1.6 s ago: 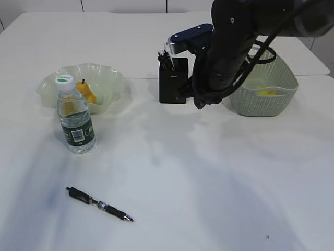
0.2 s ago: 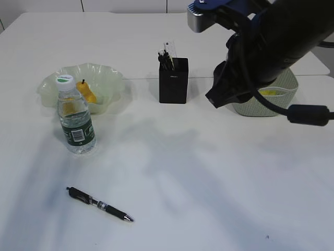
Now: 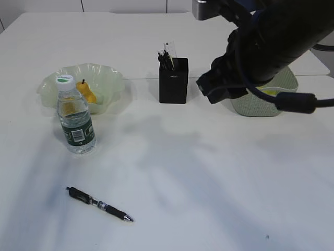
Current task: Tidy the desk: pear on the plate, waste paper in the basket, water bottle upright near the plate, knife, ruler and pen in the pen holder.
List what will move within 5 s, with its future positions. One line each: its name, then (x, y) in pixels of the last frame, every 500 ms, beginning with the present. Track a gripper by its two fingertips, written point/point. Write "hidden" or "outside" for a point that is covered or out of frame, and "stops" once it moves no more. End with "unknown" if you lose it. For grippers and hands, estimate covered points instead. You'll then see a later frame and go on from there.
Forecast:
black pen: (100, 204) (100, 204) (100, 204) (100, 204) (100, 204) (100, 204) (100, 204) (100, 204) (100, 204) (104, 200) (109, 195)
robot's right gripper: (211, 97)/(220, 92) (214, 109)/(225, 107) (214, 113)/(226, 112) (213, 123)/(225, 120) (194, 137)/(205, 134) (153, 162)/(162, 156) (128, 150)/(136, 144) (103, 186)/(112, 177) (90, 179)/(98, 169) (89, 186)/(97, 176) (79, 209)/(86, 196)

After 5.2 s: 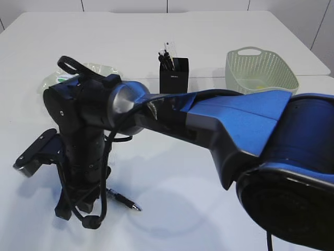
black pen: (111, 193) (120, 185) (130, 177) (130, 177) (130, 177) (130, 177) (129, 177) (127, 178) stops
robot's right gripper: (84, 209)/(91, 197) (82, 198)/(89, 185) (92, 175)/(102, 159) (106, 160)/(117, 145) (111, 157)/(124, 145) (114, 168)/(126, 156) (116, 172)/(128, 161) (112, 175)/(124, 165) (111, 177)/(120, 168) (113, 174)/(119, 170) (117, 171)/(121, 167)

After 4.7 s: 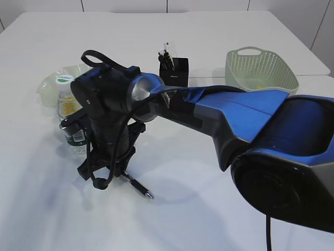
black pen: (127, 177) (125, 177) (123, 177) (122, 177) (121, 177) (126, 177) (132, 169) (140, 151) (148, 130) (153, 124) (156, 121)
robot's right gripper: (116, 171)/(121, 167) (116, 173)/(120, 169) (114, 173)/(118, 170) (112, 172)/(116, 168) (110, 172)/(114, 168) (120, 173)/(125, 169) (120, 162)/(124, 158) (128, 145)/(133, 142) (138, 122)/(143, 119) (144, 111)/(149, 107) (143, 111)/(147, 108)

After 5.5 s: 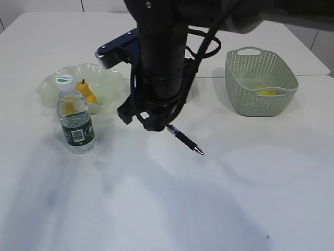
black pen: (173, 130) (177, 119) (182, 109) (181, 63) (170, 36) (170, 32) (171, 27) (171, 22) (171, 23) (172, 31) (173, 44)
robot's right gripper: (158, 120)/(162, 116) (179, 122)/(183, 118) (171, 99)/(175, 95) (174, 50)/(179, 48) (162, 21)/(167, 18) (169, 17)/(174, 15) (165, 14)/(169, 12) (173, 17)/(178, 16) (168, 8)/(173, 7) (169, 23)/(173, 22) (173, 37)/(177, 36)

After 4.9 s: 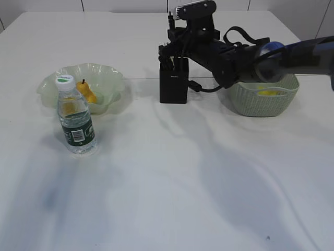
black pen: (173, 43) (173, 44) (174, 50) (175, 53) (175, 55) (175, 56) (176, 60) (180, 73) stops
robot's right gripper: (173, 34)/(177, 33) (173, 34)/(177, 33) (175, 41)/(179, 40) (175, 45)/(179, 44) (175, 45)/(179, 44) (175, 45)/(179, 44) (175, 45)/(181, 44) (174, 46)/(182, 43) (176, 37)/(184, 34) (182, 6)/(191, 3) outside

